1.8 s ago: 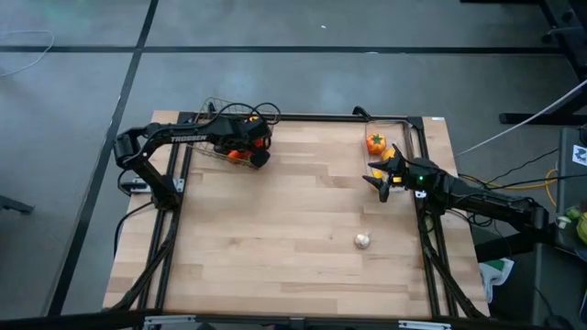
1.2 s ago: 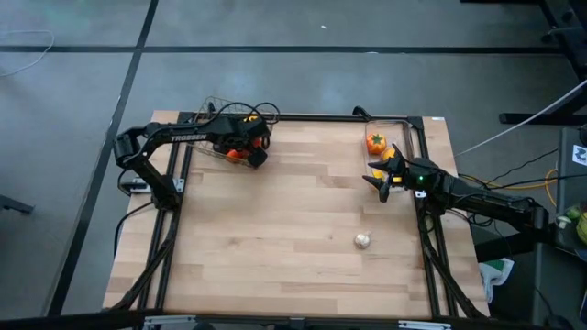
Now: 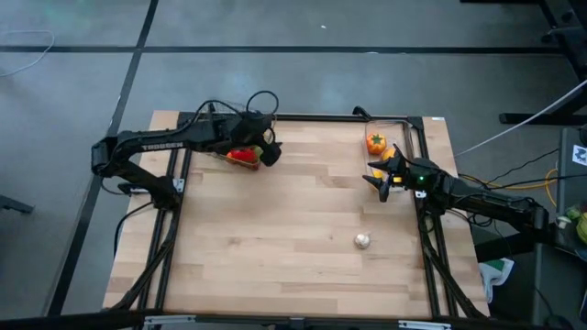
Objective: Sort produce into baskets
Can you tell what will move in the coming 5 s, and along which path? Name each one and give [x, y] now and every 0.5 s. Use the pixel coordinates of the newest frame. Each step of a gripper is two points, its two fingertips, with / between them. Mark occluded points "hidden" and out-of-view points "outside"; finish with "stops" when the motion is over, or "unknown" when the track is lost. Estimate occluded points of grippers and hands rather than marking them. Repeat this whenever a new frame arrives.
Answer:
robot's left gripper: [266, 127]/[281, 144] [289, 148]/[299, 169] [299, 167]/[308, 189] [308, 177]/[316, 199] stops
robot's right gripper: [363, 176]/[368, 165] [363, 176]/[368, 165] [363, 176]/[368, 165] [363, 175]/[368, 164] [366, 184]/[363, 171] [372, 193]/[367, 180] [371, 190]/[367, 176] [360, 216]/[354, 201] [369, 245]/[361, 231] [371, 245]/[364, 231] [366, 243]/[359, 230]

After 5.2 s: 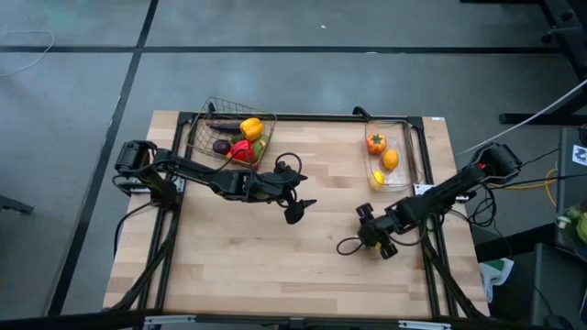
white garlic bulb: [362, 241] [357, 241] [346, 232] [327, 209] [317, 202] [316, 201] [316, 199] stops
robot's left gripper: [308, 179]/[316, 200] [308, 179]/[316, 200] [308, 179]/[316, 200] [308, 181]/[316, 203] [309, 186]/[315, 209] [312, 185]/[318, 209] [312, 187]/[318, 207] stops
robot's right gripper: [365, 243]/[359, 231] [361, 239]/[359, 236] [353, 235]/[352, 233] [329, 208]/[329, 206] [317, 204]/[317, 201] [315, 202]/[316, 200] [315, 200]/[315, 197] [315, 200]/[315, 197] [315, 200]/[315, 197] [315, 200]/[315, 197] [315, 204]/[315, 197]

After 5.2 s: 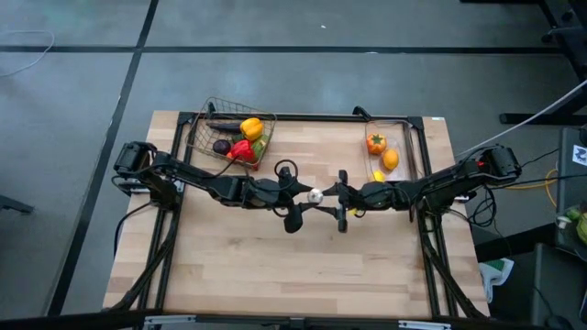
white garlic bulb: [315, 196] [311, 179] [277, 143] [264, 146] [254, 148] stops
robot's left gripper: [314, 190]/[318, 203] [310, 174]/[315, 186] [277, 139]/[284, 149] [250, 131]/[260, 137] [248, 138]/[258, 143] [249, 136]/[259, 141] [246, 133]/[259, 139] [239, 120]/[250, 129] [242, 152]/[245, 167] [234, 156]/[237, 173] [232, 160]/[235, 176]
robot's right gripper: [315, 207]/[315, 195] [329, 196]/[330, 183] [356, 180]/[359, 167] [373, 183]/[376, 171] [367, 198]/[368, 189] [367, 195]/[367, 193] [366, 194]/[366, 194] [369, 185]/[369, 185] [379, 181]/[379, 180] [379, 181]/[379, 180] [373, 182]/[373, 182]

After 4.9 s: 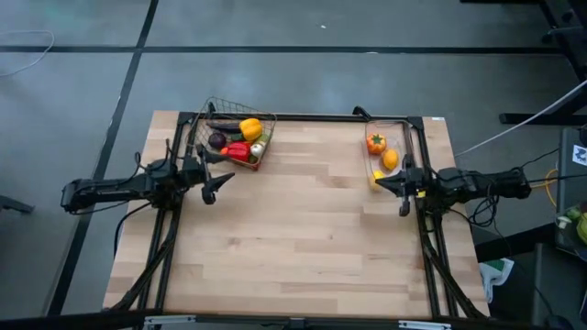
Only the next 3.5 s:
robot's right gripper: [376, 181]/[376, 181] [372, 185]/[372, 184] [369, 192]/[369, 192] [369, 175]/[369, 175] stops

